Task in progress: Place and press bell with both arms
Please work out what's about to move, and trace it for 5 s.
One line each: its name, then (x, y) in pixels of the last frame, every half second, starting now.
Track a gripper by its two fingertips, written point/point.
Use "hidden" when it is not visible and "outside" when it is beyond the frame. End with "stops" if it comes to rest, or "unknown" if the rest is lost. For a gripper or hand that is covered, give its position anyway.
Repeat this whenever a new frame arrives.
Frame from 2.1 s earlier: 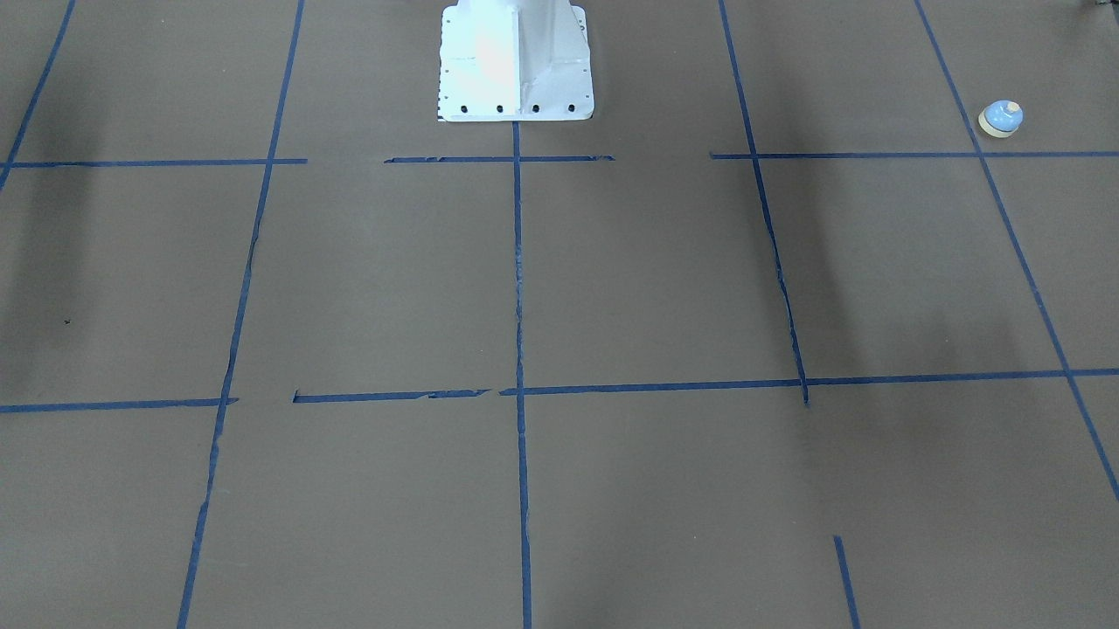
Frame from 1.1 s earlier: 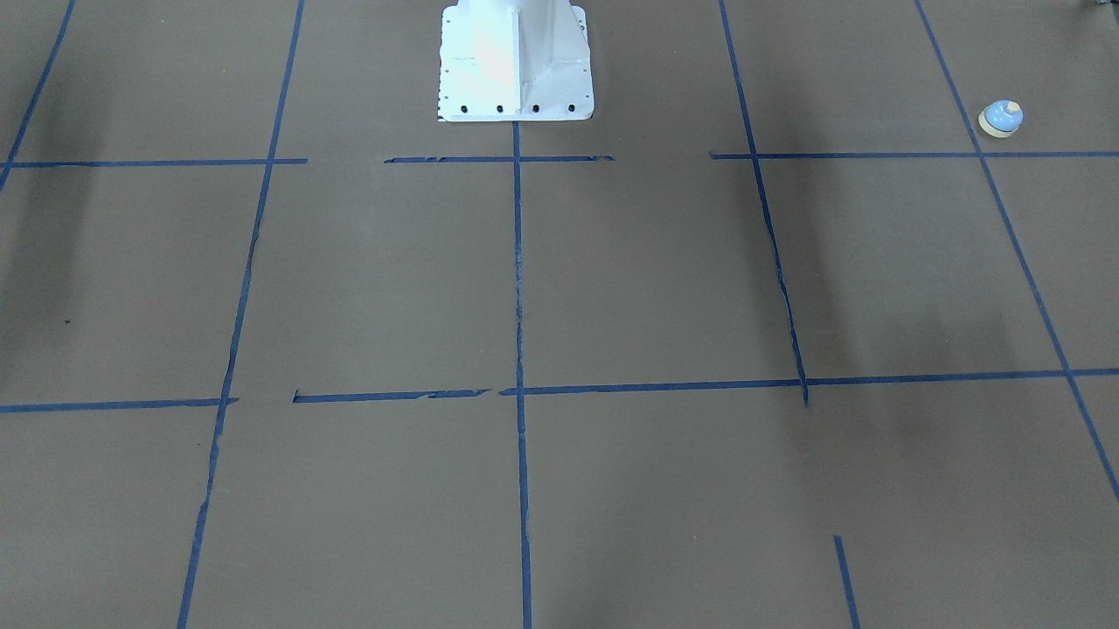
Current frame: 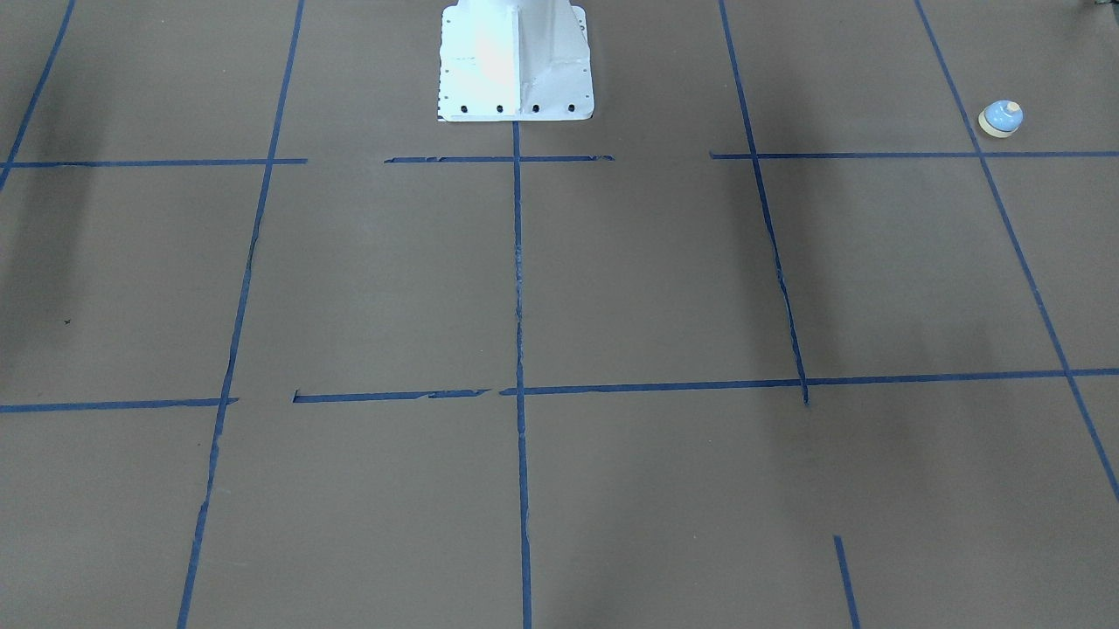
light blue bell: (1000, 119) (1000, 119) (1000, 119) (1000, 119) (1000, 119) (1000, 119) (1000, 119) (1000, 119) (1000, 119) (972, 138) (940, 159)
robot's left gripper: outside outside (1087, 177)/(1027, 172) (1047, 158)/(992, 150) (1036, 124)/(985, 122) (1032, 117)/(982, 116) (1026, 116)/(977, 114) (1028, 119)/(978, 117) (1023, 120)/(979, 118) (1009, 126)/(974, 122) (961, 156)/(928, 149)

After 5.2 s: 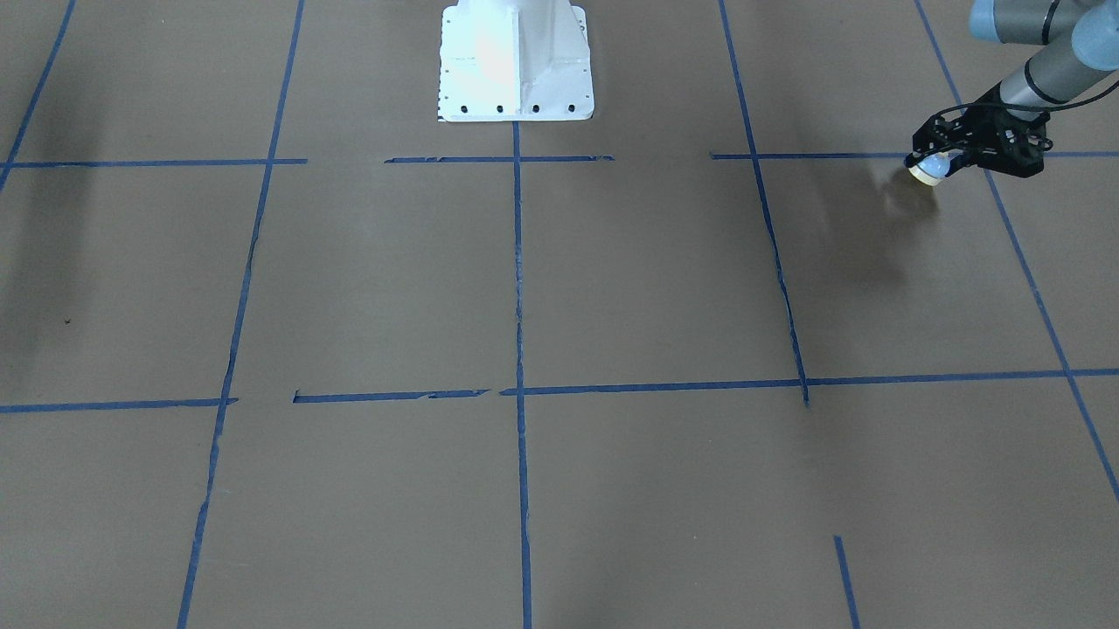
light blue bell: (930, 166) (807, 222) (684, 279) (561, 335) (527, 337) (515, 337) stops
robot's left gripper: (939, 173)/(907, 165) (844, 231)/(809, 221) (705, 291)/(662, 286) (577, 341)/(531, 340) (540, 337)/(496, 336) (535, 331)/(492, 332) (551, 335)/(489, 338) (564, 354)/(496, 359) (648, 348)/(577, 353) (756, 303)/(688, 302) (850, 259)/(785, 257)
robot's right gripper: outside outside outside outside outside outside outside outside (109, 269)/(44, 291) (321, 268)/(259, 283) (480, 271)/(437, 269)

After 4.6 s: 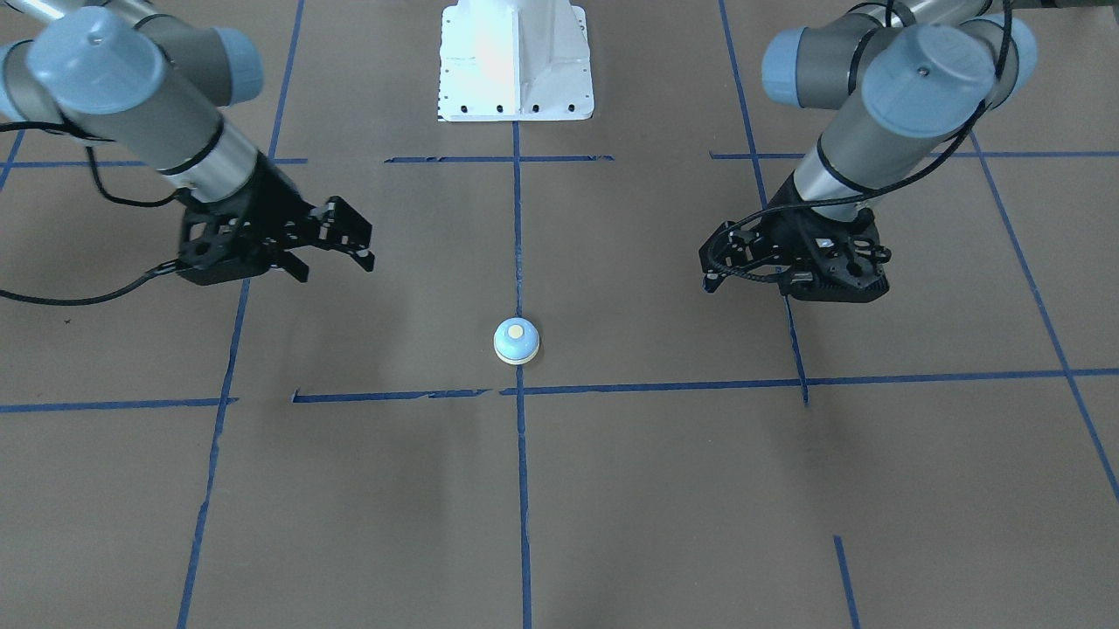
robot's left gripper: (776, 292)/(709, 289) (868, 249)/(803, 248) (895, 231)/(830, 228) (896, 230)/(831, 226) (896, 230)/(831, 226) (897, 228)/(831, 224) (897, 228)/(831, 225) (924, 232)/(857, 224) (1070, 228)/(994, 213) outside outside
robot's right gripper: (364, 268)/(302, 279) (499, 281)/(468, 279) (512, 319)/(512, 319) (514, 332)/(514, 332) (511, 335)/(511, 335) (515, 332)/(515, 332) (461, 313)/(461, 313) (261, 279)/(241, 278) (28, 245)/outside outside outside

